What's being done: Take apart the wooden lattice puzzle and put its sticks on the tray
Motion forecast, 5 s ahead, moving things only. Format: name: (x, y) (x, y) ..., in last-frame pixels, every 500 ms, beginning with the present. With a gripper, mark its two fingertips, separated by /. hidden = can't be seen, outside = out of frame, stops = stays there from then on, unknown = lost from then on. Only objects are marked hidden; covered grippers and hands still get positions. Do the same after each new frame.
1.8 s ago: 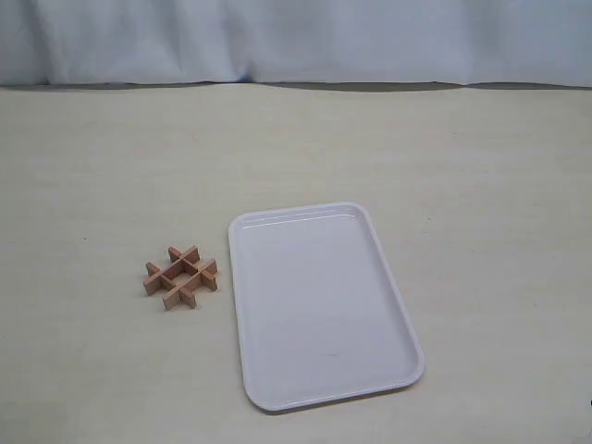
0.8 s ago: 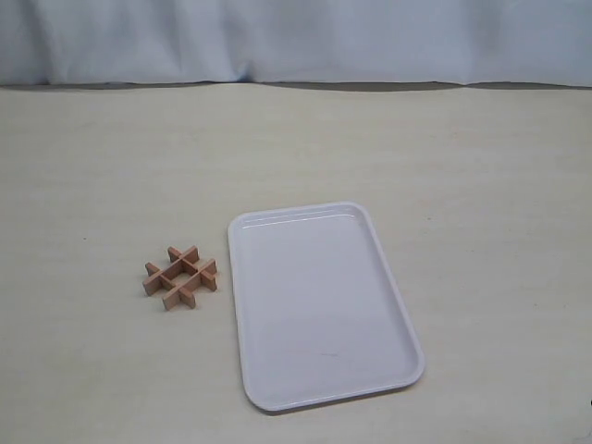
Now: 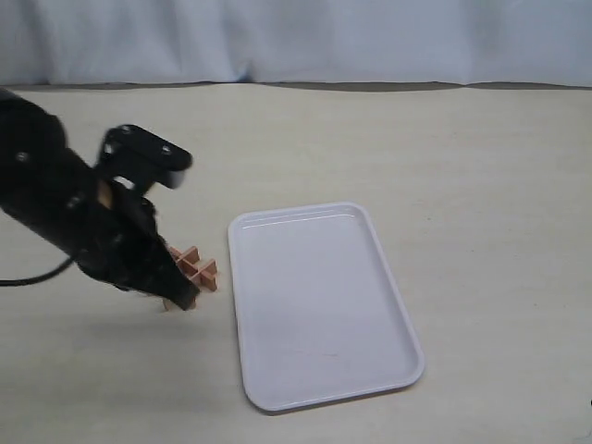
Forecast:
notched wooden stick: (190, 284) (190, 284) (190, 284) (190, 284) (190, 284) (191, 283) (193, 281) (194, 280) (195, 277) (197, 269) (199, 261)
robot's left gripper: (154, 277)/(154, 277) (171, 292)/(188, 306) (163, 287)/(190, 309) (157, 286)/(184, 308) (167, 292)/(193, 314) (155, 283)/(181, 305) (158, 296)/(184, 317) (160, 295)/(186, 316) (167, 295)/(193, 315) (181, 302)/(187, 307) (181, 304)/(185, 306)

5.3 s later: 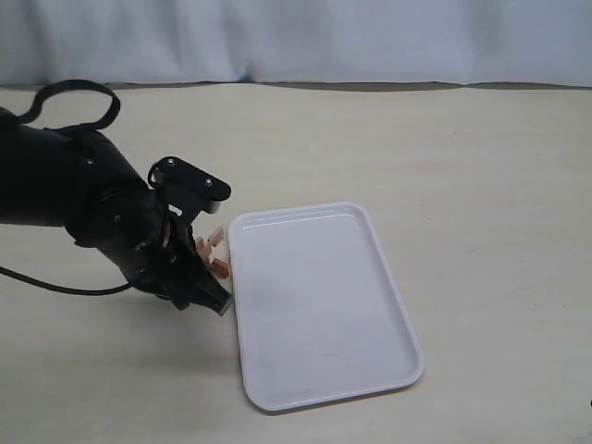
notched wooden stick: (200, 256) (252, 211) (326, 239) (336, 251) stops
notched wooden stick: (182, 265) (182, 265) (182, 265) (182, 265) (182, 265) (182, 265) (182, 265) (182, 265) (182, 265) (181, 254) (179, 237)
robot's left gripper: (180, 284)/(183, 286) (248, 242)/(252, 244) (316, 265)/(319, 267) (309, 254)/(337, 273) (230, 186)/(264, 218) (108, 259)/(144, 286) (153, 270)/(176, 283) (147, 278)/(171, 289) (155, 281)/(177, 292) (169, 280)/(173, 282) (166, 275)/(170, 277)

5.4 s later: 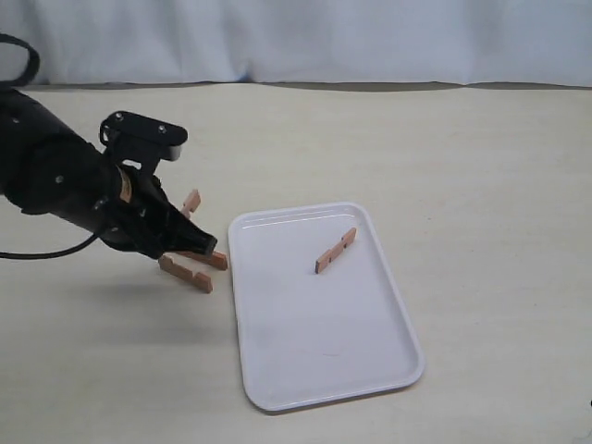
notched wooden stick: (178, 223) (289, 222) (357, 275) (356, 310) (355, 317) stops
notched wooden stick: (185, 273) (185, 273) (185, 273) (185, 273) (185, 273) (185, 273) (185, 273) (185, 273) (186, 273) (192, 268) (214, 254)
robot's left gripper: (166, 240)/(171, 242) (277, 238)/(282, 241) (348, 292)/(352, 295) (339, 295)/(360, 313) (291, 206)/(330, 246) (116, 250)/(143, 291) (184, 259)/(196, 300) (185, 256)/(196, 295) (195, 259)/(203, 290) (190, 277)/(191, 281) (232, 246)/(235, 249)

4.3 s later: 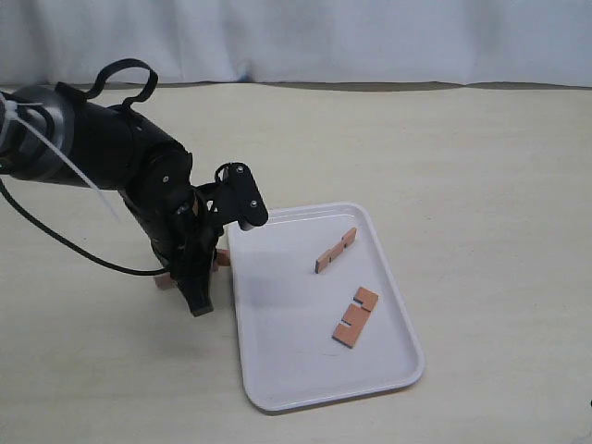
notched wooden stick: (187, 274) (199, 260) (268, 243) (290, 253) (291, 259) (293, 265) (294, 270) stops
notched wooden stick: (200, 253) (200, 253) (200, 253) (200, 253) (200, 253) (200, 253) (200, 253) (200, 253) (200, 253) (199, 256) (204, 234)
robot's left gripper: (202, 269)/(203, 273) (202, 254)/(203, 258) (279, 230)/(282, 231) (296, 242)/(301, 243) (306, 213)/(340, 223) (210, 180)/(224, 217) (207, 185)/(219, 222) (193, 219)/(205, 252) (195, 233)/(207, 265) (202, 256)/(204, 261) (210, 237)/(210, 238)

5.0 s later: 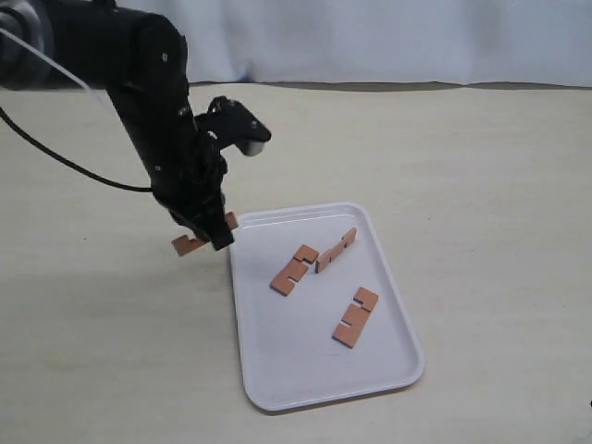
notched wooden stick: (204, 234) (316, 288) (330, 322) stops
robot's left gripper: (210, 237)/(210, 238) (325, 284)/(326, 285) (321, 280)/(346, 306) (252, 205)/(255, 209) (62, 189)/(62, 189) outside outside outside outside outside outside

